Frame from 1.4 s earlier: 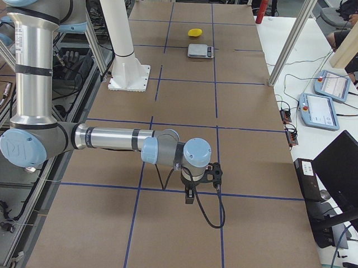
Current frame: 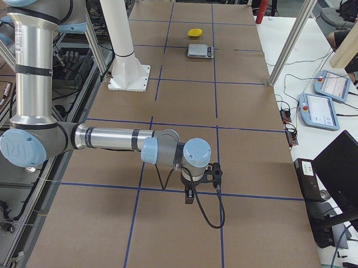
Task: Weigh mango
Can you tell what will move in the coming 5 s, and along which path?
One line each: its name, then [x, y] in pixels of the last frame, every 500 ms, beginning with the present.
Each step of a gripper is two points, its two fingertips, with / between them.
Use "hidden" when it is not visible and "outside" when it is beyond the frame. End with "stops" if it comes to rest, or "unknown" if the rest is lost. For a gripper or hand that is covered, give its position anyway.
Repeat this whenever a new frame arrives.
yellow mango: [195, 32] [195, 32] [195, 32] [195, 32] [195, 32] [195, 32] [197, 30] [200, 27] [201, 30] [201, 37] [200, 44]
right gripper: outside outside [201, 30]/[201, 25] [198, 32]/[198, 28] [196, 35]/[196, 30] [195, 35]/[195, 31] [197, 33]/[197, 29] [200, 30]/[201, 25] [202, 32]/[202, 27] [202, 38]/[202, 33] [202, 44]/[202, 39]

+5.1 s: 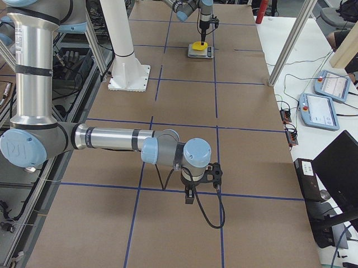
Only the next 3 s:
right gripper: [202, 45]/[202, 40] [210, 26]/[210, 21] [216, 12]/[216, 8] outside outside outside outside

